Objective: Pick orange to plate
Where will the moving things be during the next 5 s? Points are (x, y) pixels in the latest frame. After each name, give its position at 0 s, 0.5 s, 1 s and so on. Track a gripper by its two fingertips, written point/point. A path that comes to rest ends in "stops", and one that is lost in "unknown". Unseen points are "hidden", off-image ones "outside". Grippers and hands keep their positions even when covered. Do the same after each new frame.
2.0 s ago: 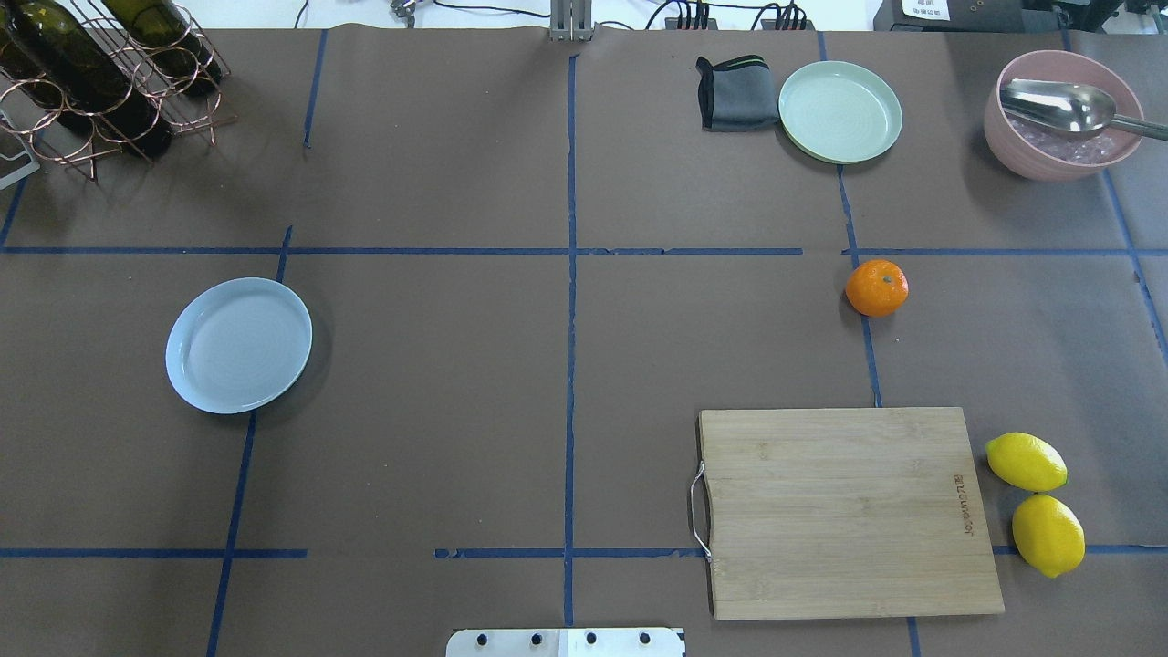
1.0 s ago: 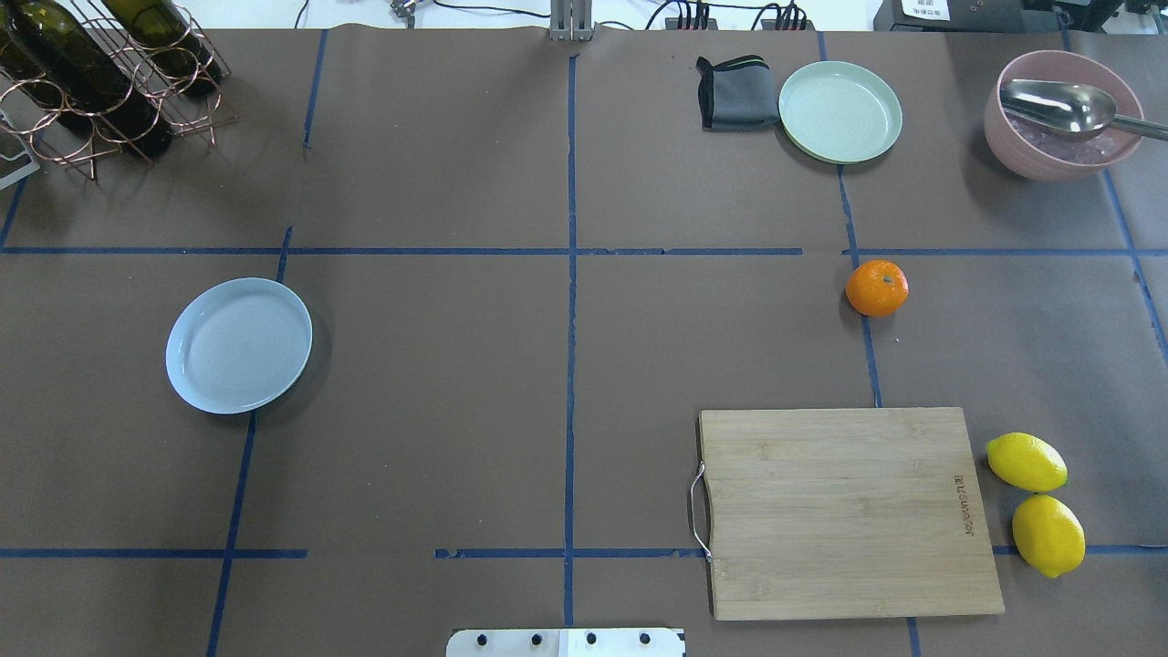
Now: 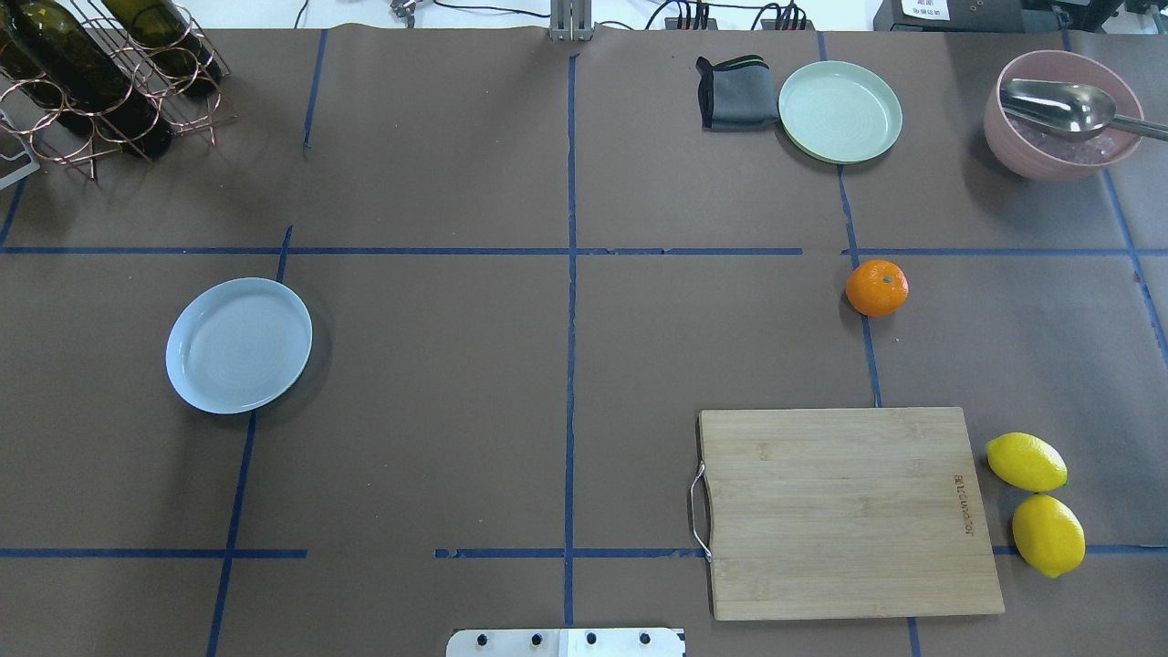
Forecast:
light blue plate: (239, 345) (239, 345) (239, 345) (239, 345) (250, 359) (310, 348) (494, 308) (575, 310) stops
robot's left gripper: outside (23, 251)/(88, 266) (116, 322)/(178, 330) (146, 351)/(202, 356) (185, 351)/(192, 352) (240, 334)/(241, 334) (421, 287)/(423, 287) (510, 302)/(511, 301) (506, 303)/(510, 303) (435, 289)/(487, 291) (209, 196)/(280, 220)

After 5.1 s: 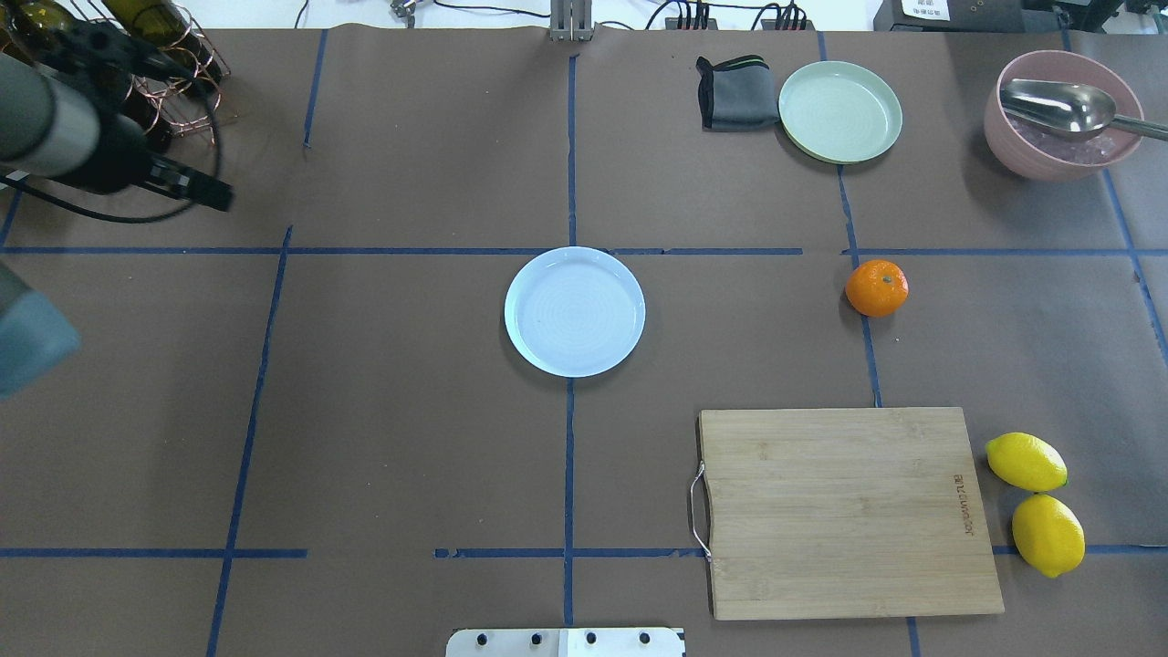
orange: (876, 288) (876, 288) (876, 288) (876, 288) (876, 288) (876, 288) (871, 287) (865, 285) (763, 280) (616, 272) (581, 298)
robot's left gripper: (168, 185)/(239, 209) outside outside outside stops
robot's right gripper: outside outside (1158, 222)/outside (979, 215)/(1044, 193) (857, 246)/(918, 229) (843, 271)/(901, 253) (841, 289)/(899, 270) (835, 290)/(881, 274) (739, 269)/(788, 257) (589, 265)/(642, 261) (552, 291)/(604, 286)

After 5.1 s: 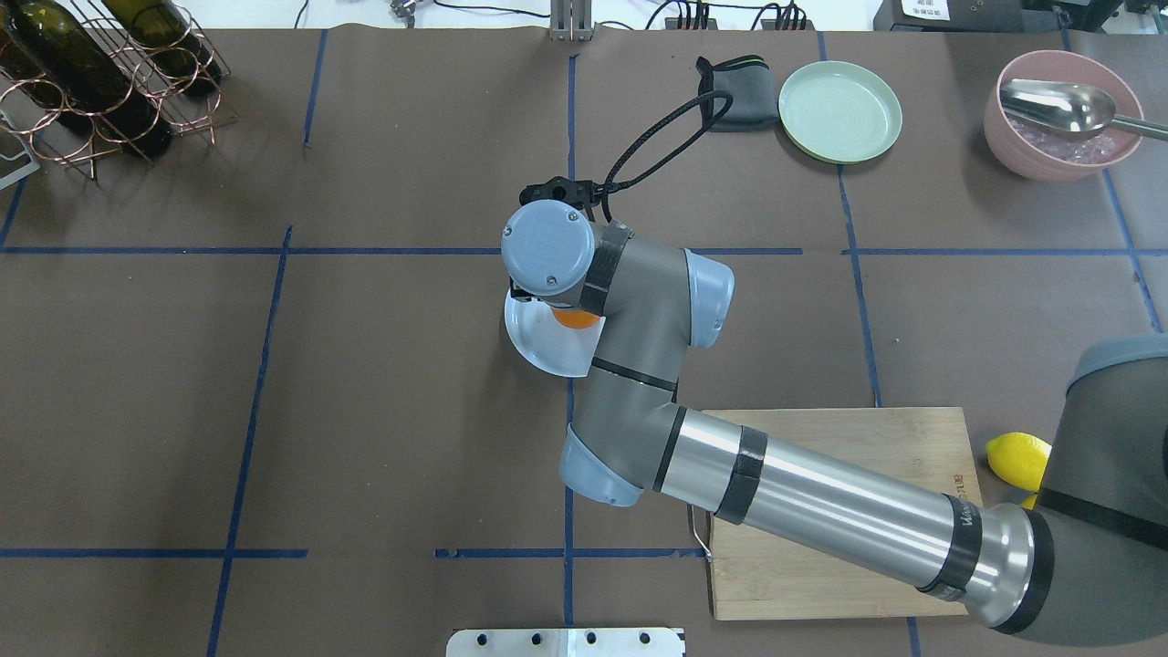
robot's right gripper: (551, 294)/(603, 290) (545, 310)/(598, 307) (541, 287)/(606, 283) (621, 177)/(690, 168) (867, 103)/(931, 79) (1110, 139)/outside outside outside outside outside outside

